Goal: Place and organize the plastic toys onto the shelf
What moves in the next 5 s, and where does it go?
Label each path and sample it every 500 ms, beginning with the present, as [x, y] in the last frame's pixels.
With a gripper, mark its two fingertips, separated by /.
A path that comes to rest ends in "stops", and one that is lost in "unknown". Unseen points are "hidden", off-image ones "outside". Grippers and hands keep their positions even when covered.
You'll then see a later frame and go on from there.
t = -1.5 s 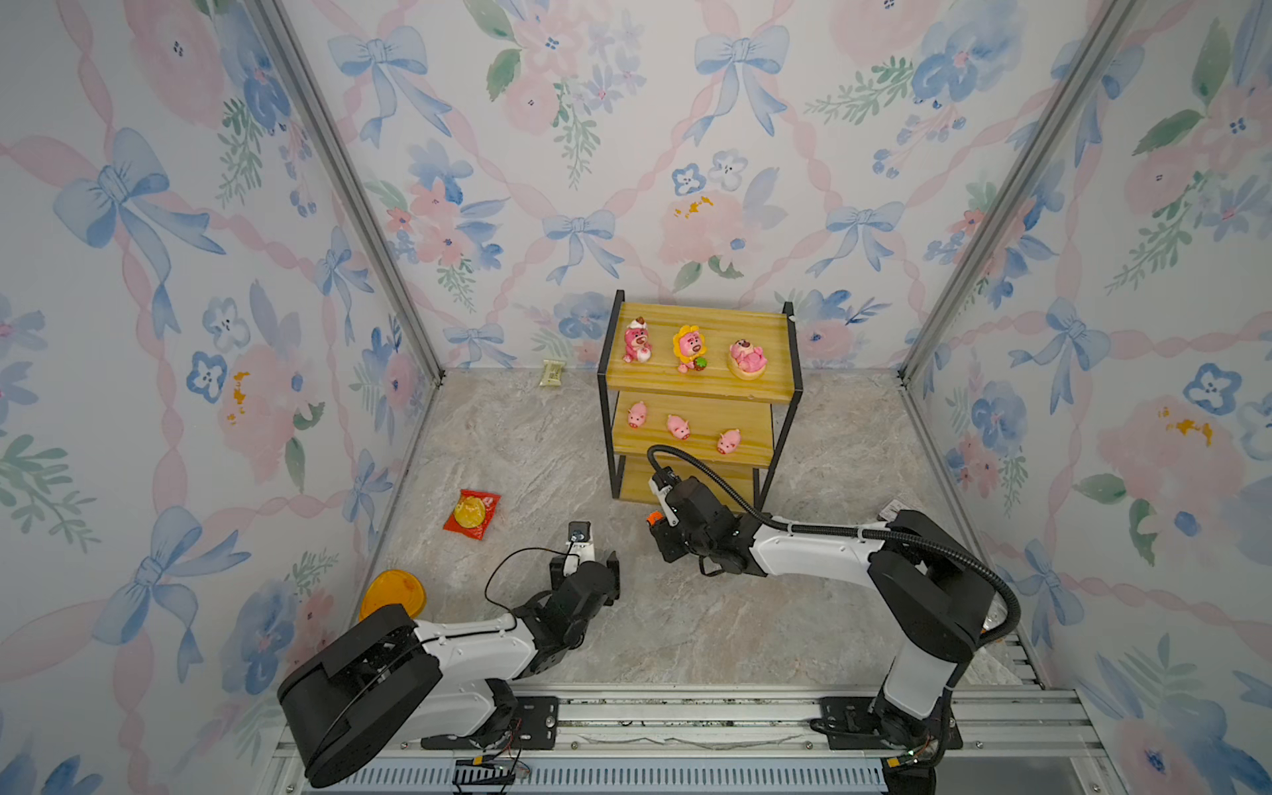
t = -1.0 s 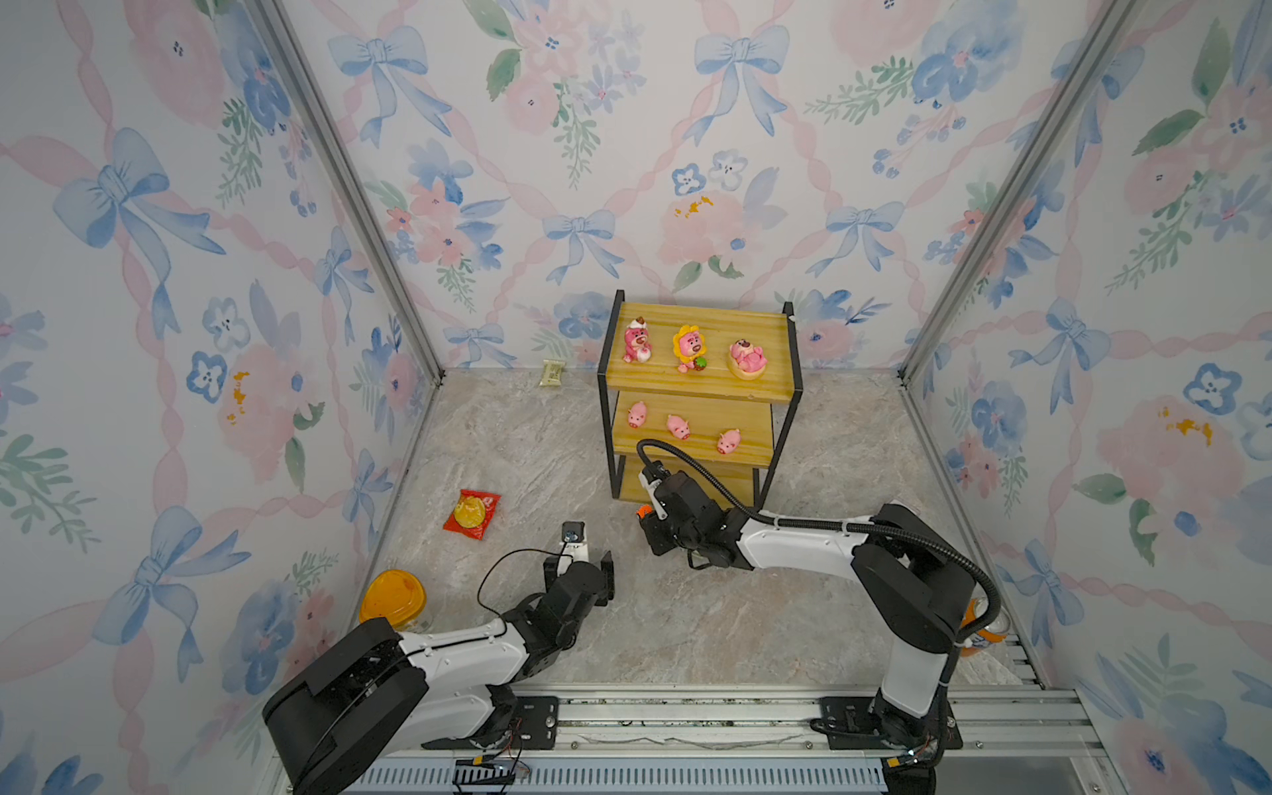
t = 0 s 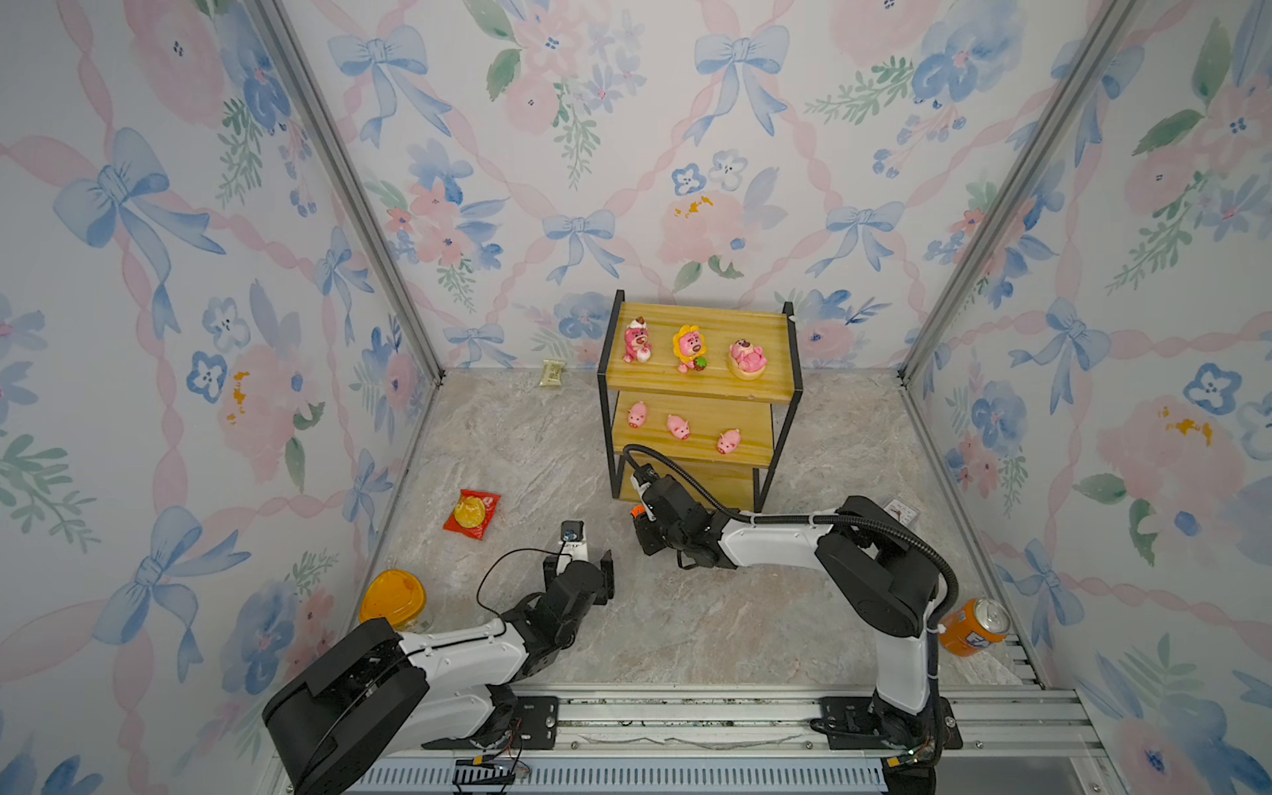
orange toy car: [640, 511] [640, 507] [640, 504] [638, 500] [638, 496] [637, 493] stops
robot's right gripper: [635, 523]/[646, 517] [636, 517]/[647, 512] [637, 512]/[648, 507] [635, 509]/[646, 504] [637, 503]/[648, 498] [634, 501]/[646, 496] [634, 500]/[646, 495] [634, 500]/[646, 495] [637, 497]/[649, 492] stops

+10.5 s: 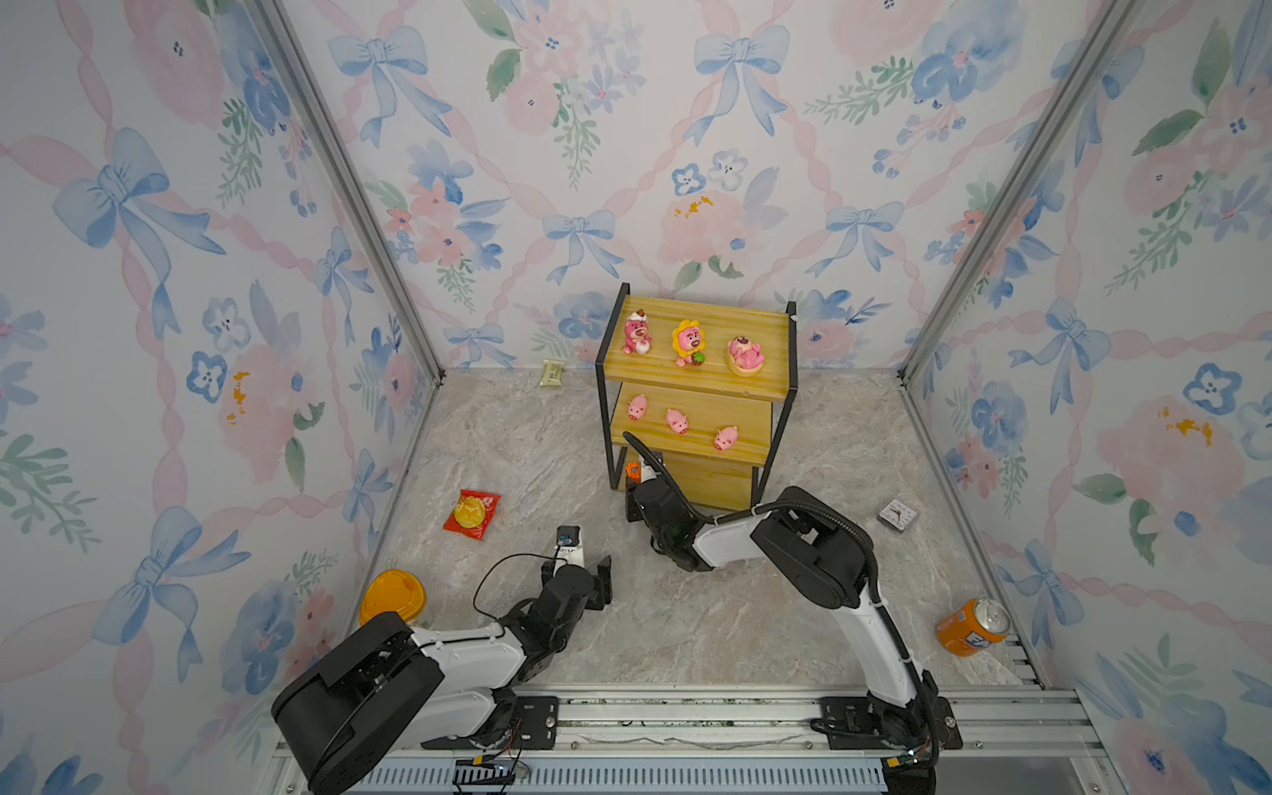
robot's left gripper: [573, 557]/[609, 559] [573, 557]/[609, 560] [573, 558]/[609, 561] [573, 560]/[609, 563] [573, 560]/[609, 563] [574, 560]/[610, 564] [590, 557]/[626, 563] [621, 540]/[657, 549] [654, 535]/[689, 544] [666, 532]/[701, 540] [668, 537]/[693, 543]
robot's right gripper: [628, 478]/[649, 474] [634, 485]/[660, 480] [636, 484]/[657, 479] [636, 482]/[659, 477] [635, 482]/[661, 477] [638, 486]/[665, 479] [650, 494]/[679, 483] [718, 502]/[749, 492] [753, 525]/[783, 517] [755, 537]/[785, 530] [756, 538]/[786, 531]

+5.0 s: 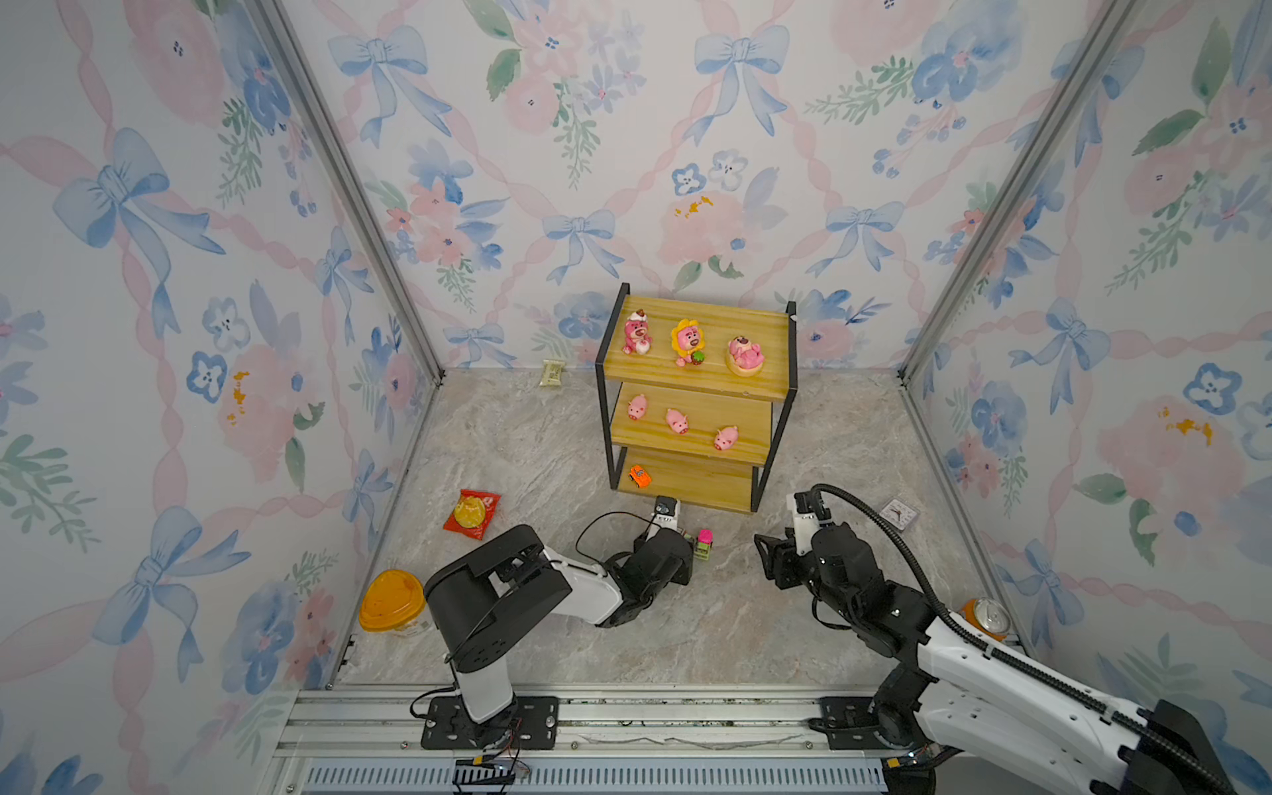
robot's left gripper: [668, 537]/[693, 543] [655, 537]/[676, 544] [647, 537]/[672, 546] [669, 535]/[694, 546] [689, 528]/[713, 539] [674, 539]/[699, 551] [634, 538]/[661, 546] [616, 546]/[645, 552] stops
robot's right gripper: [756, 538]/[786, 531] [756, 541]/[785, 535] [750, 553]/[775, 548] [739, 558]/[761, 554] [740, 552]/[762, 548] [744, 558]/[766, 552] [710, 576]/[728, 563] [679, 570]/[694, 555] stops

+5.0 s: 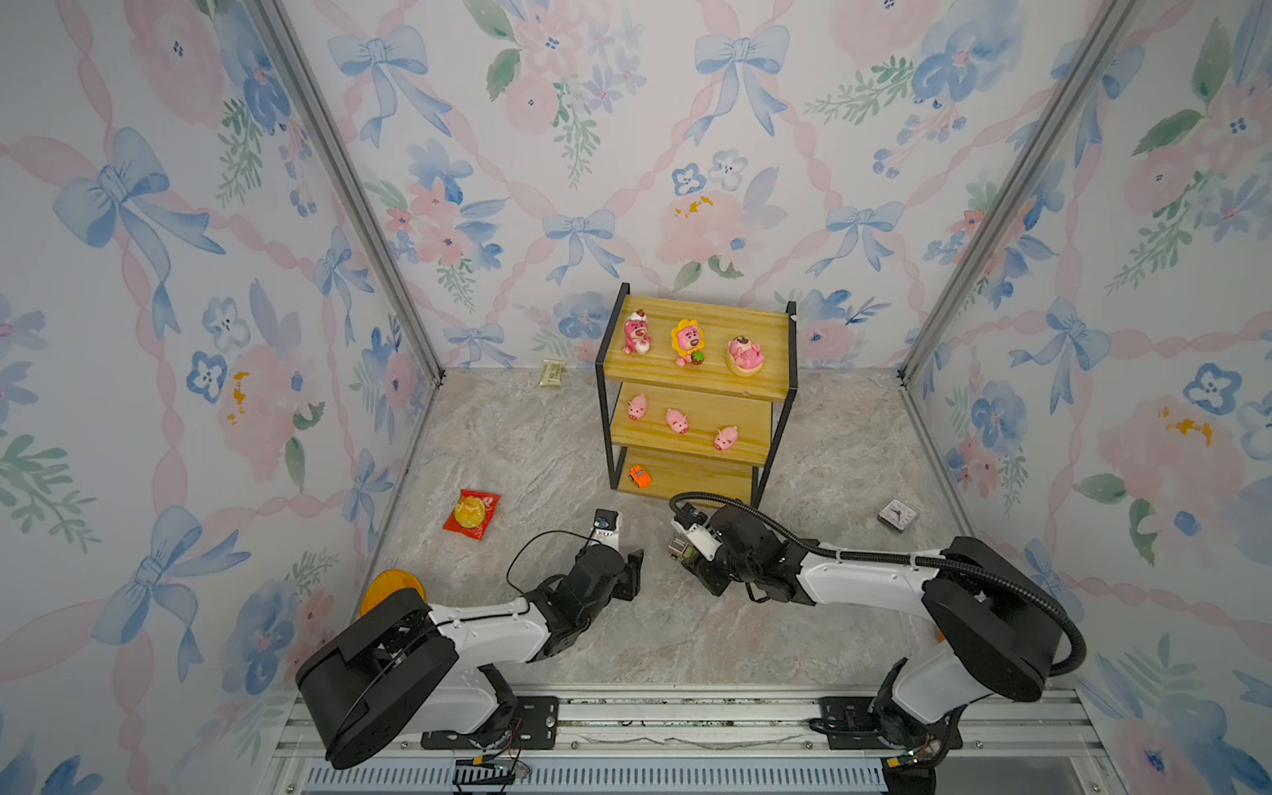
green and grey toy truck: [684, 553] [680, 550] [678, 549] [678, 549] [673, 543] [667, 533] stops
robot's right gripper: [684, 564]/[696, 549] [677, 563]/[689, 549] [674, 558]/[686, 545] [672, 560]/[686, 543] [671, 552]/[679, 543] [661, 537]/[670, 529] stops

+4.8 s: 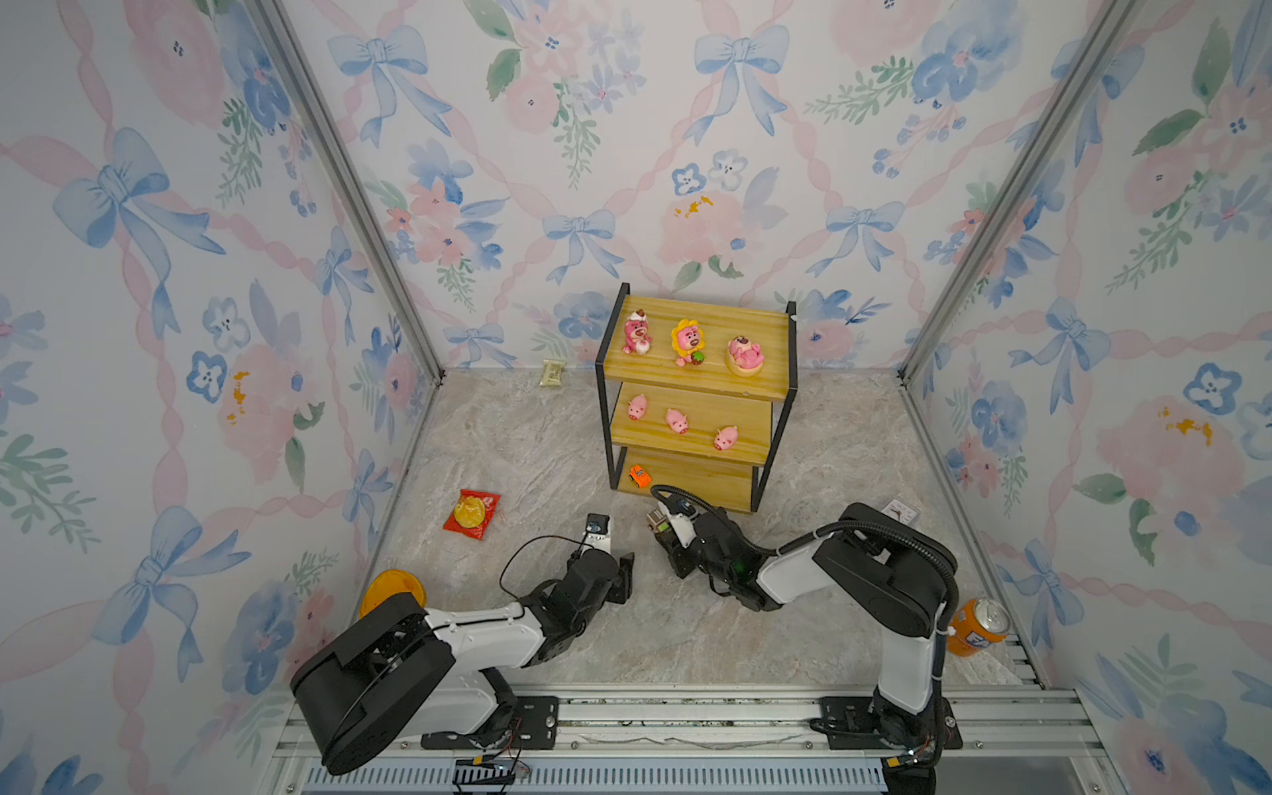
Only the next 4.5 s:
green and grey toy truck: [662, 529] [665, 519] [667, 508] [668, 497] [672, 494] [677, 493] [679, 491] stops
robot's right gripper: [658, 535]/[667, 527] [663, 530]/[674, 523] [667, 510]/[678, 504] [662, 491]/[674, 487] stops

